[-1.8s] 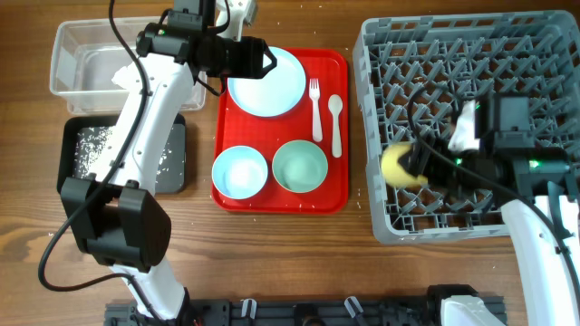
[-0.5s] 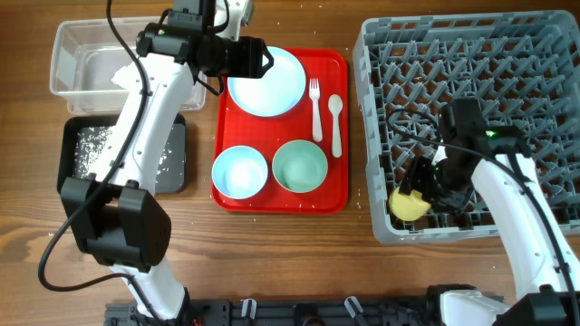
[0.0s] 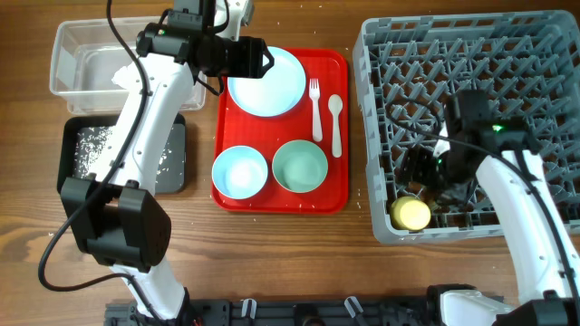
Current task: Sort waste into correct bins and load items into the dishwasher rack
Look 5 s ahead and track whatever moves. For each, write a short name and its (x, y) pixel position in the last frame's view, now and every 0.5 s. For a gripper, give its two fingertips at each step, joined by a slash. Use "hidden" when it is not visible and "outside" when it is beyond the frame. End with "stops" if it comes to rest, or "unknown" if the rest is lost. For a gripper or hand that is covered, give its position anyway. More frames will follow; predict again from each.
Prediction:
green bowl: (300, 166) (300, 166) (300, 166) (300, 166) (301, 165) (301, 161) (301, 156) (333, 115) (361, 88) (386, 66) (412, 43)
robot's left gripper: (246, 61)/(272, 62) (244, 60)/(275, 62) (223, 61)/(256, 55) (198, 60)/(234, 48) (194, 61)/(235, 47) stops
robot's right gripper: (399, 181)/(434, 195) (376, 107)/(403, 113) (311, 126)/(334, 128) (317, 138)/(333, 140) (320, 153)/(336, 153) (324, 154)/(332, 153) (327, 155)/(327, 155) (350, 128)/(351, 128) (448, 54)/(449, 54) (451, 14)/(452, 14) (424, 34)/(424, 34)

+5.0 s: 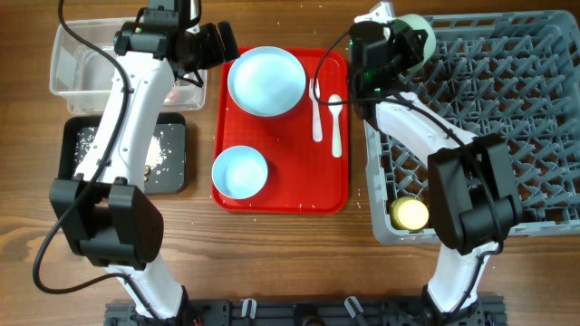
green bowl: (412, 43) (390, 75) stops
light blue bowl: (239, 172) (239, 172) (239, 172) (241, 171) (270, 145) (352, 122) (429, 112) (421, 106) (429, 108) (430, 103) (430, 97)
robot's right gripper: (424, 34)/(424, 34) (371, 58)/(393, 38) (320, 69)/(368, 56) (258, 163)/(280, 167) (293, 154)/(294, 154) (452, 119)/(452, 119) (444, 106)/(445, 106) (436, 99)/(436, 99) (445, 99)/(445, 99) (416, 115)/(435, 99) (380, 112)/(423, 96)

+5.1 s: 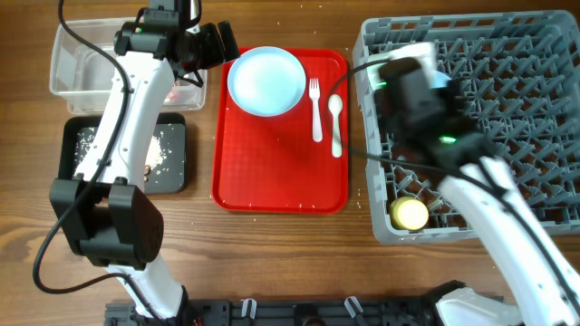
light blue bowl: (430, 97) (428, 97) (432, 96) (444, 96) (456, 105) (441, 101) (428, 103) (421, 110) (408, 136) (401, 151) (401, 151)
robot's right gripper: (399, 94)/(448, 89) (444, 96)/(466, 110) (446, 114)/(447, 114) (476, 110)/(476, 110) (480, 110)/(481, 110) (452, 88)/(452, 88) (435, 84)/(435, 83) (422, 91)/(422, 90) (384, 105)/(387, 93) (340, 105)/(360, 83) (279, 100)/(314, 96)

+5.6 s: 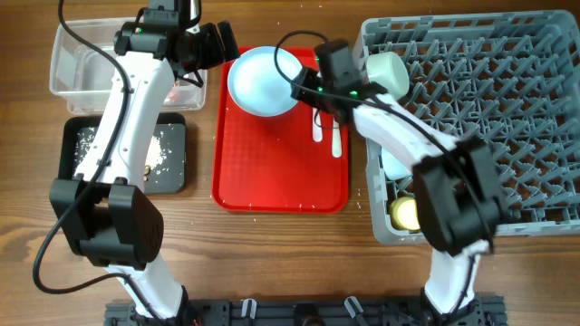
light blue plate: (266, 81) (271, 86) (275, 89) (275, 89) (271, 101) (349, 69) (395, 51) hidden (446, 70) stops
robot's right gripper: (294, 83)/(310, 91) (287, 94)/(300, 98) (297, 96)/(310, 100) (305, 105)/(315, 108) (309, 111)/(310, 111) (343, 65)/(344, 65) (496, 62)/(497, 62) (491, 47)/(491, 47) (433, 63)/(477, 52) (384, 35)/(432, 31) (294, 86)/(318, 91)

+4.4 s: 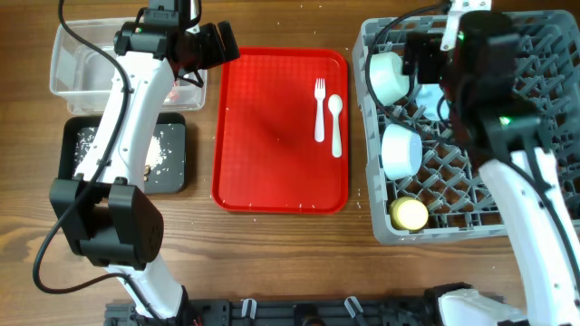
white plastic fork: (320, 110) (319, 110) (319, 110) (318, 110) (368, 127) (419, 144) (449, 165) (441, 167) (433, 168) (428, 169) (428, 169)
robot's right gripper: (411, 36)/(470, 32) (294, 71)/(321, 75) (296, 83)/(319, 87) (311, 103)/(319, 104) (317, 106)/(320, 106) (407, 109)/(411, 109) (458, 148)/(461, 150) (445, 140)/(461, 150) (348, 83)/(369, 86) (288, 87)/(308, 86) (315, 117)/(334, 117)

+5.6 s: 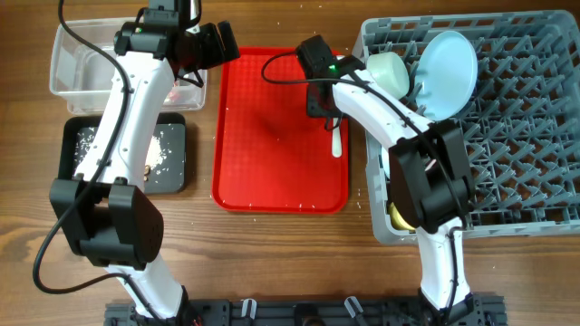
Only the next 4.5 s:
white plastic spoon: (335, 125) (333, 125) (327, 119) (324, 115) (325, 118) (343, 126) (389, 134) (434, 143) (447, 155) (441, 159)
robot's right gripper: (323, 107)/(341, 107) (328, 106)/(339, 106) (321, 105)/(333, 106) (326, 90)/(341, 93) (329, 95)/(330, 95) (326, 81)/(328, 81) (424, 77)/(426, 78) (474, 104)/(475, 105) (460, 111)/(470, 115) (458, 111)/(479, 121)

